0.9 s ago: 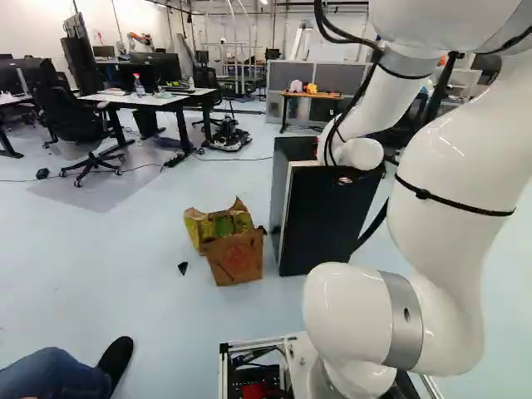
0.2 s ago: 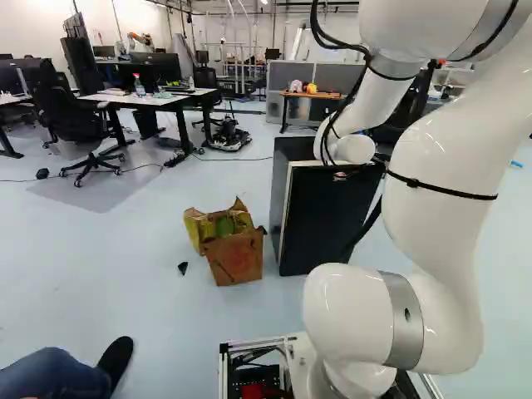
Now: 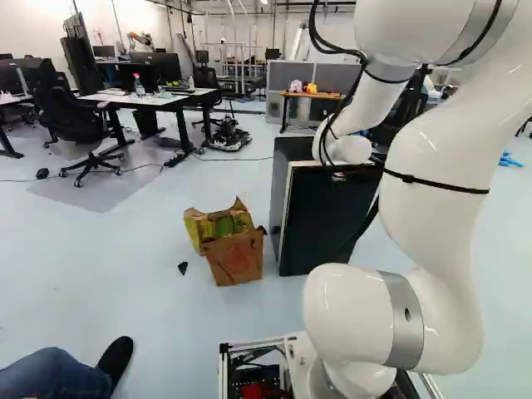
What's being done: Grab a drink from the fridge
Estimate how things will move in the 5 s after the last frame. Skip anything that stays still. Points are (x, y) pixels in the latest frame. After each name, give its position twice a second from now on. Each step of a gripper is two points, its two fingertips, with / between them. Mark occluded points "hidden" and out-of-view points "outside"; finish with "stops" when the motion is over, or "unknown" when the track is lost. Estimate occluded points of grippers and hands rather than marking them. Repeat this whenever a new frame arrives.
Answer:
robot's right gripper: (309, 144)/(339, 145) (308, 149)/(336, 150) (308, 146)/(336, 147) (309, 145)/(335, 146) (316, 144)/(326, 145) (317, 138)/(328, 138) (318, 134)/(329, 134) (316, 134)/(326, 135) (310, 137)/(321, 137) (302, 142)/(314, 142) (293, 153)/(306, 153)

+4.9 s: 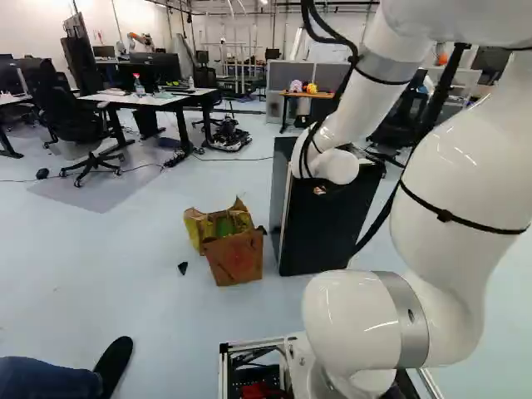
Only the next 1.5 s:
robot's right gripper: (295, 151)/(307, 151) (289, 164)/(302, 163) (286, 174)/(299, 174) (285, 180)/(299, 179)

